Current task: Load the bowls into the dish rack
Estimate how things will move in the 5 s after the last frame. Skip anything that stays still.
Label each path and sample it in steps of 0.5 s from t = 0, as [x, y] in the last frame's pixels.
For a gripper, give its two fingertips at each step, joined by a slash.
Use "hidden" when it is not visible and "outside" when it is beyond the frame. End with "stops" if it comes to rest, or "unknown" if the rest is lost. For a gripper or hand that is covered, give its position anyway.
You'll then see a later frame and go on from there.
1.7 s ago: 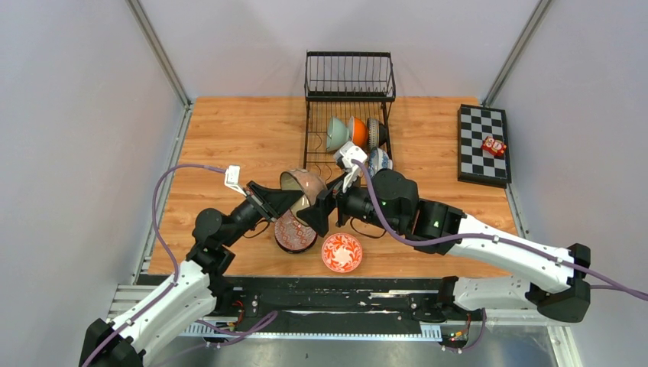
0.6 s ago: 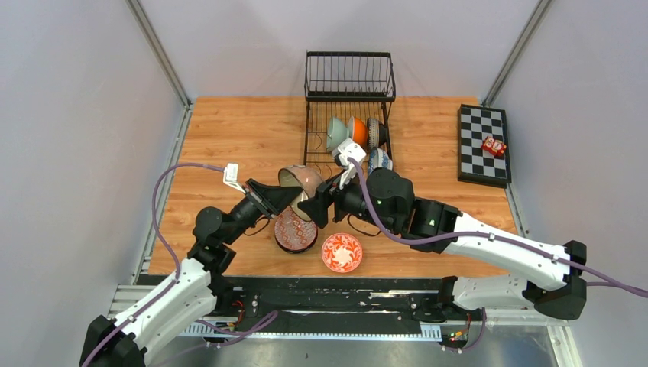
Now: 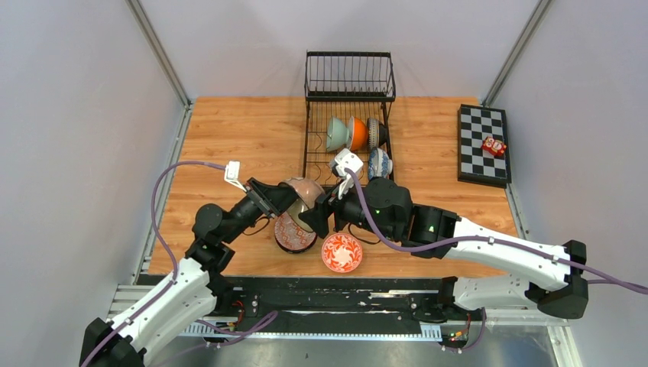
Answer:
robot's right gripper: [299, 213]/[318, 195] [301, 209]/[321, 192] [305, 206]/[325, 189] [308, 203]/[328, 187] [306, 197]/[327, 182] [306, 199]/[327, 184] [306, 213]/[330, 189] [300, 216]/[323, 192] [300, 218]/[322, 192] [303, 220]/[324, 193] [307, 218]/[326, 194]

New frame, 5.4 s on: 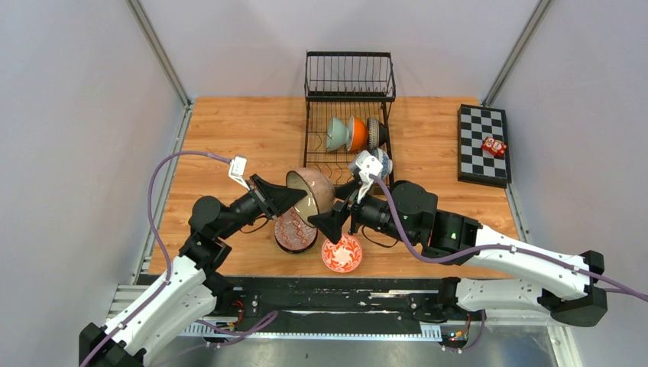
brown glazed bowl: [311, 195] [311, 195] [310, 191] [310, 191] [309, 195] [310, 193] [313, 184] [325, 168] [335, 154] hidden hidden
robot's left gripper: [304, 189]/[305, 189] [304, 189]/[305, 190] [306, 189]/[306, 189] [305, 186]/[305, 186] [304, 186]/[307, 187] [302, 191]/[307, 193] [299, 195]/[308, 195] [280, 185]/[295, 185] [265, 187]/[283, 189] [253, 194]/[275, 200] [245, 198]/[273, 207]
robot's right gripper: [308, 218]/[328, 193] [307, 218]/[327, 193] [306, 216]/[326, 192] [307, 210]/[326, 190] [308, 212]/[327, 192] [309, 213]/[328, 194] [307, 205]/[328, 188] [317, 189]/[339, 174] [336, 169]/[359, 159] [343, 162]/[365, 154] [346, 163]/[367, 156]

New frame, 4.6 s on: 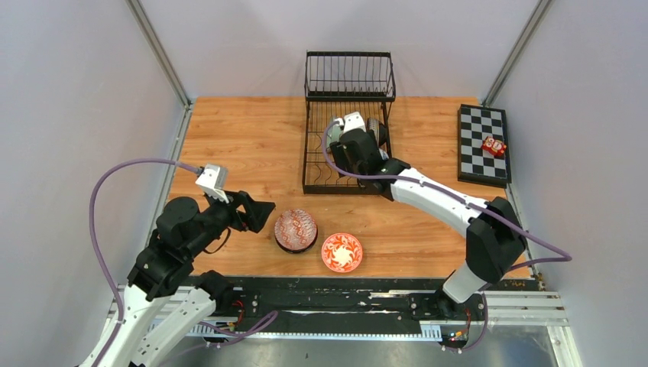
robot's left gripper: [249, 194]/[274, 202] [245, 199]/[273, 207] [244, 199]/[272, 207] [244, 199]/[272, 207] [242, 199]/[271, 207] [243, 200]/[271, 208] [242, 199]/[270, 207] [250, 204]/[276, 208] [263, 220]/[286, 221] [272, 224]/[287, 225] [277, 224]/[283, 224]
robot's right gripper: [343, 160]/[366, 152] [345, 165]/[366, 158] [343, 168]/[364, 162] [342, 168]/[364, 164] [344, 167]/[365, 165] [342, 163]/[368, 161] [346, 158]/[373, 155] [356, 167]/[382, 164] [367, 184]/[388, 179] [368, 194]/[388, 188] [368, 194]/[388, 188]

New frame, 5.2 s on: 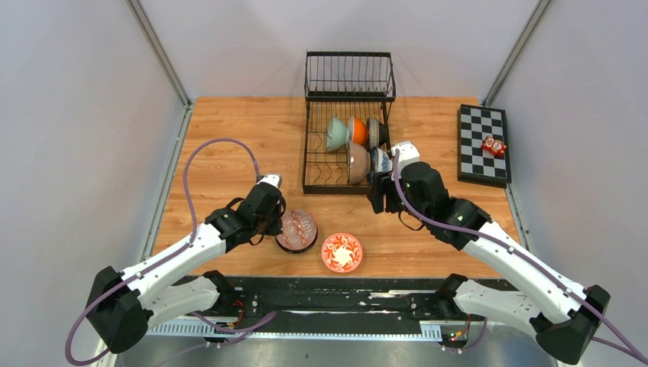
red patterned bowl with blue zigzag exterior: [296, 229] [297, 227] [298, 216] [302, 206] [304, 197] stops
robot's left gripper: [278, 223]/[281, 224] [279, 222]/[279, 222] [280, 210]/[281, 210] [287, 195]/[287, 195] [288, 191]/[288, 191] [287, 187]/[288, 187] [288, 186]/[289, 186] [288, 184]/[288, 184] [289, 185]/[289, 185] [289, 184]/[289, 184] [287, 186]/[293, 188]
robot's right gripper: [368, 194]/[388, 188] [371, 193]/[390, 187] [362, 197]/[384, 187] [338, 202]/[356, 188] [321, 206]/[337, 191] [310, 210]/[326, 194] [304, 209]/[319, 192] stops

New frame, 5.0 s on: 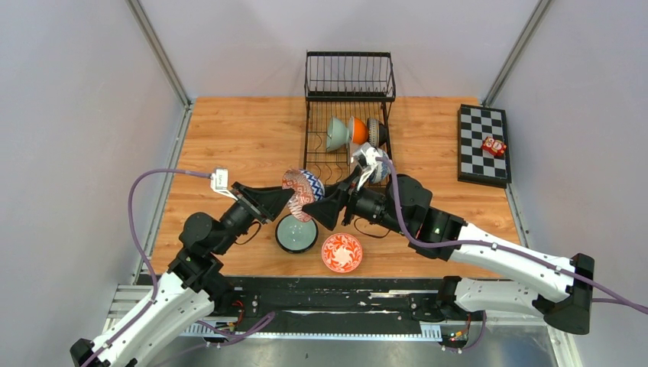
red patterned bowl with blue zigzag exterior: [304, 195] [316, 176] [321, 162] hidden hidden [330, 165] stops
robot's left gripper: [287, 186]/[293, 188] [269, 183]/[285, 186] [246, 188]/[273, 192] [244, 200]/[271, 204] [241, 205]/[269, 207] [231, 203]/[261, 205] stops
robot's right gripper: [303, 206]/[317, 192] [311, 193]/[329, 180] [310, 178]/[332, 165] [311, 170]/[332, 159] [315, 165]/[334, 156] [320, 168]/[339, 161] [319, 169]/[337, 165] [319, 169]/[338, 165] [315, 169]/[339, 165] [318, 166]/[342, 160] [311, 157]/[337, 151]

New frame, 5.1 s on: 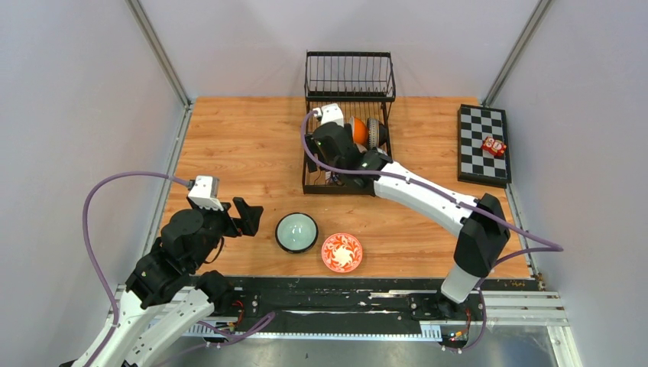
brown glazed bowl: [358, 163] [358, 163] [358, 163] [359, 163] [366, 162] [383, 168] [397, 178] stops
red patterned bowl with blue zigzag exterior: [335, 166] [335, 166] [335, 166] [336, 166] [343, 166] [363, 176] [380, 191] stops
black wire dish rack: [349, 123] [349, 123] [349, 123] [350, 123] [353, 124] [360, 132] [366, 145] stops
pale green bowl: hidden hidden [337, 134] [338, 134] [340, 135] [348, 148] [354, 164] stops
orange bowl with white interior: [356, 132] [356, 132] [356, 132] [357, 132] [360, 132] [367, 141] [371, 153] stops
dark patterned bowl: [377, 133] [377, 133] [377, 133] [377, 133] [378, 132] [383, 136] [386, 145] stops
blue and white floral bowl: [381, 164] [381, 164] [381, 164] [381, 164] [388, 163] [404, 165] [414, 170] stops
robot's left gripper: [231, 203]/[261, 206] [231, 203]/[261, 206] [231, 203]/[262, 207] [232, 204]/[262, 207] [234, 204]/[265, 206] [242, 199]/[274, 198] [254, 168]/[284, 164] [266, 145]/[291, 139] [279, 136]/[301, 132] [294, 136]/[311, 133] [308, 138]/[313, 138]
robot's right gripper: [311, 156]/[336, 149] [296, 164]/[316, 158] [294, 175]/[306, 170] [299, 180]/[304, 178] [310, 184]/[311, 183] [341, 205]/[342, 204] [364, 222]/[364, 222] [370, 221]/[370, 220] [374, 217]/[379, 214] [374, 216]/[387, 214] [375, 216]/[390, 217]

